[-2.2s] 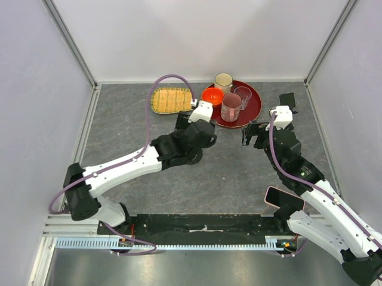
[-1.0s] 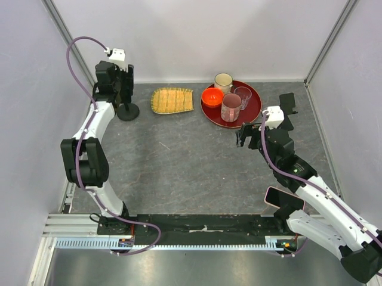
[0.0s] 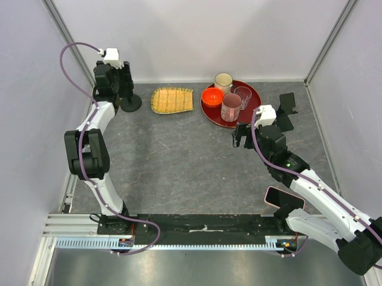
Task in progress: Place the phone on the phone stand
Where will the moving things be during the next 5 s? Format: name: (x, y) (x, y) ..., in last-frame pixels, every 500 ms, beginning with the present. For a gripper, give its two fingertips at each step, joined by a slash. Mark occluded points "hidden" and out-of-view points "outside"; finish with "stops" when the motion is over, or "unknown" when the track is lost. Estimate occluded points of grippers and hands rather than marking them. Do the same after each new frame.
robot's left gripper: (113, 70)/(129, 71) (112, 72)/(128, 71) (117, 70)/(133, 73) (111, 71)/(127, 72) (110, 71)/(126, 71) (109, 72)/(126, 72) (101, 74)/(118, 68) (150, 99)/(164, 100) (172, 118)/(185, 125) (181, 124)/(194, 133) (191, 132)/(202, 142)
robot's right gripper: (233, 131)/(254, 129) (233, 131)/(254, 129) (233, 131)/(254, 129) (232, 132)/(253, 129) (232, 132)/(252, 129) (231, 132)/(252, 129) (232, 132)/(253, 129) (247, 112)/(270, 114) (280, 95)/(299, 105) (280, 96)/(301, 97) (277, 105)/(295, 104)

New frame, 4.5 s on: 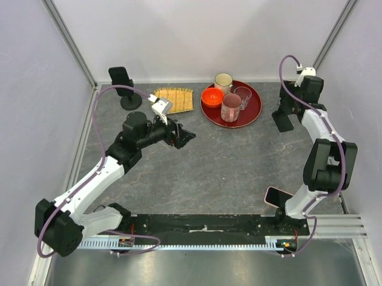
black folding phone stand: (286, 112) (286, 112) (285, 112) (292, 105) (238, 104) (182, 126) (179, 138) (175, 145) stops
robot's left gripper: (183, 125)/(195, 134) (192, 132)/(202, 142) (192, 133)/(203, 143) (189, 129)/(200, 139) (141, 109)/(159, 112) (121, 130)/(140, 128) (135, 142)/(153, 138) (126, 146)/(144, 141) (136, 141)/(153, 130) (157, 142)/(173, 129) (162, 141)/(176, 128)
robot's right gripper: (281, 98)/(301, 99) (277, 105)/(295, 104) (278, 103)/(293, 102) (288, 95)/(304, 94) (222, 75)/(240, 70) (169, 125)/(183, 117) (170, 126)/(185, 121) (160, 133)/(179, 126) (200, 100)/(220, 98) (236, 97)/(256, 99) (242, 98)/(261, 101)

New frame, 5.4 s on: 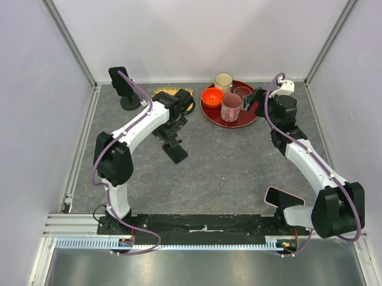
black folding phone stand: (174, 147) (174, 147) (168, 146) (148, 131) (143, 114) (142, 110) stops
robot's left gripper: (163, 142)/(177, 129) (162, 141)/(174, 130) (158, 139)/(169, 130) (138, 127)/(153, 124) (123, 106)/(127, 106) (127, 107)/(134, 107) (129, 106)/(138, 105) (125, 109)/(129, 107) (129, 109)/(131, 107) (134, 119)/(136, 118) (122, 106)/(126, 103)
robot's right gripper: (244, 98)/(263, 101) (245, 97)/(263, 101) (244, 98)/(262, 102) (243, 99)/(260, 103) (240, 101)/(257, 104) (238, 104)/(254, 108) stops

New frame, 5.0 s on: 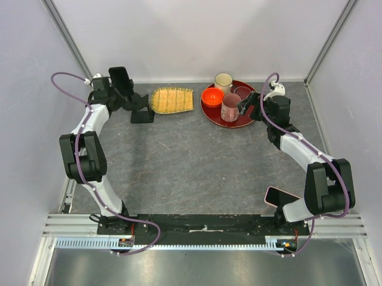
black folding phone stand: (142, 110) (142, 111) (143, 114) (147, 116) (147, 116) (147, 116) (147, 116) (147, 116) (143, 119) (124, 125) (124, 127)
robot's left gripper: (122, 104)/(125, 101) (127, 112)/(131, 108) (133, 119)/(137, 116) (136, 122)/(142, 117) (140, 96)/(156, 98) (142, 103)/(156, 107) (140, 104)/(155, 108) (142, 106)/(155, 109) (137, 109)/(150, 113) (114, 116)/(129, 117) (115, 122)/(129, 121)

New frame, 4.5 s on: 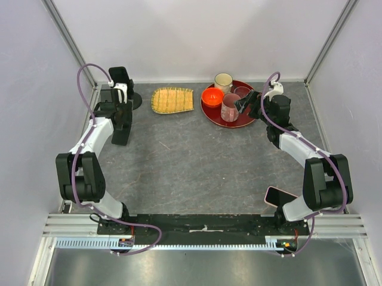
phone in pink case: (285, 199) (285, 199) (285, 199) (285, 199) (285, 199) (285, 199) (285, 199) (285, 199) (290, 193) stops
robot's left gripper: (114, 117)/(128, 118) (116, 122)/(130, 121) (117, 120)/(131, 118) (114, 115)/(132, 110) (141, 99)/(156, 98) (158, 103)/(173, 105) (160, 103)/(175, 105) (161, 104)/(176, 106) (162, 105)/(176, 107) (163, 105)/(178, 107) (166, 105)/(180, 108)
robot's right gripper: (235, 102)/(249, 106) (235, 102)/(249, 106) (236, 104)/(250, 108) (237, 105)/(255, 111) (265, 140)/(283, 153) (264, 176)/(279, 194) (255, 187)/(267, 205) (256, 188)/(269, 206) (263, 157)/(277, 171) (295, 148)/(306, 166) (296, 177)/(304, 196)

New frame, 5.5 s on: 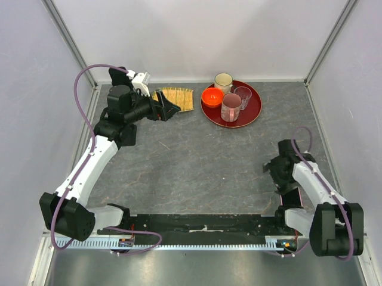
phone in pink case: (290, 193) (289, 193) (289, 193) (261, 185) (244, 178) (243, 177) (237, 171) (222, 148) (204, 150) (205, 145) (207, 144)
robot's left gripper: (166, 105)/(180, 108) (166, 106)/(180, 108) (166, 106)/(180, 108) (166, 105)/(180, 107) (166, 105)/(180, 107) (166, 105)/(180, 107) (167, 105)/(180, 108) (171, 106)/(183, 109) (195, 120)/(201, 125) (207, 133)/(210, 137) (207, 137)/(208, 138)
robot's right gripper: (265, 173)/(275, 191) (285, 151)/(293, 171) (298, 176)/(303, 195) (267, 170)/(275, 188) (236, 172)/(252, 184) (236, 172)/(251, 184) (237, 172)/(249, 180) (214, 147)/(229, 147) (196, 153)/(210, 144) (197, 147)/(213, 137) (197, 153)/(215, 139)

